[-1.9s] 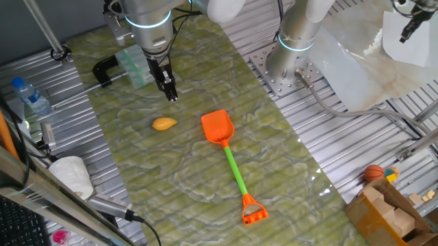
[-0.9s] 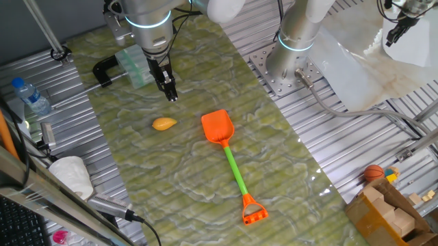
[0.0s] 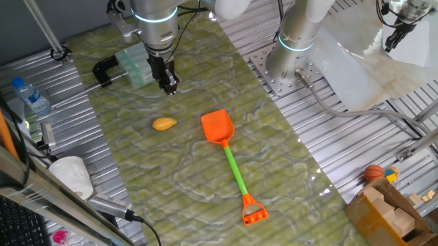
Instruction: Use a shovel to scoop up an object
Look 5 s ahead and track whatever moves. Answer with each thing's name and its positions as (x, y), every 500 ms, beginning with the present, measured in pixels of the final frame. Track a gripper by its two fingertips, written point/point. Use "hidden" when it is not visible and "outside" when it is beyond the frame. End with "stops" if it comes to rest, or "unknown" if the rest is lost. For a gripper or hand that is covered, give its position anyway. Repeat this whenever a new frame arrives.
gripper: (170, 96)/(162, 86) (166, 92)/(165, 91) (165, 92)/(165, 92) (166, 92)/(166, 92) (166, 93)/(166, 93) (166, 94)/(166, 94) (167, 96)/(167, 96) (169, 100)/(169, 100) (175, 110)/(175, 110) (174, 118)/(174, 118) (173, 122)/(173, 122)

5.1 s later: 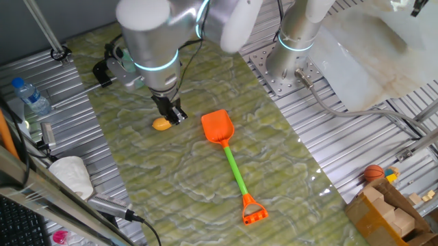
white paper sheet: (409, 29) (413, 26) (414, 22) (410, 14) (408, 18) (411, 16) (413, 17) (413, 17) (409, 20) (406, 25) (408, 24)

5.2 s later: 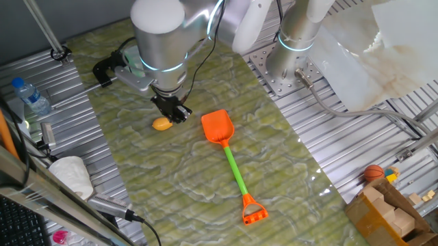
white paper sheet: (409, 23) (412, 18) (412, 15) (408, 27) (413, 36) (419, 42) (417, 46) (415, 50) stops
gripper: (176, 122)/(171, 119) (172, 121)/(172, 121) (169, 122)/(169, 122) (179, 134)/(179, 134) (191, 143)/(191, 143) (193, 145)/(193, 145) (193, 144)/(193, 144) (199, 149)/(196, 149) (218, 160)/(211, 160) (228, 164)/(222, 165) (235, 167)/(228, 169)

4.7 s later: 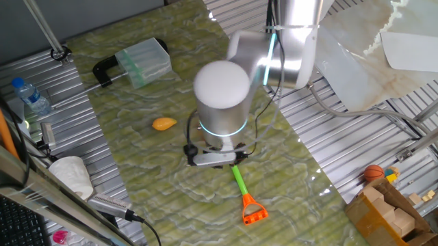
gripper: (230, 165)/(223, 167) (234, 168)/(228, 169) (234, 168)/(228, 169) (235, 167)/(227, 169) (247, 175)/(235, 180) (262, 175)/(250, 179) (262, 174)/(250, 178) (260, 176)/(248, 180) (259, 180)/(247, 184) stops

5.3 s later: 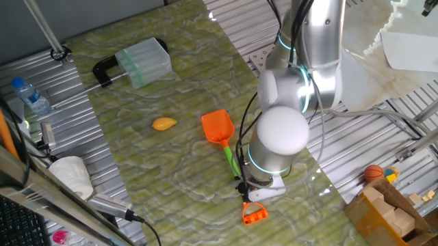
white paper sheet: (414, 52) (416, 48) (419, 51) (417, 51) (411, 44) (404, 45) (400, 45) stops
gripper: (257, 185)/(245, 188) (256, 185)/(245, 188) (257, 184)/(245, 187) (255, 178)/(243, 182) (251, 179)/(240, 182) (248, 183)/(237, 187) (247, 184)/(236, 188) (248, 184)/(236, 187) (247, 185)/(236, 188) stops

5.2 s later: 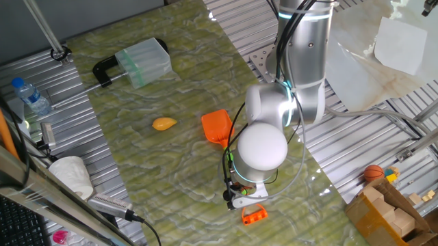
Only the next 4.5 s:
orange and green toy shovel: (233, 162) (235, 161) (235, 161) (236, 166) (234, 167) (231, 168) (228, 170) stops

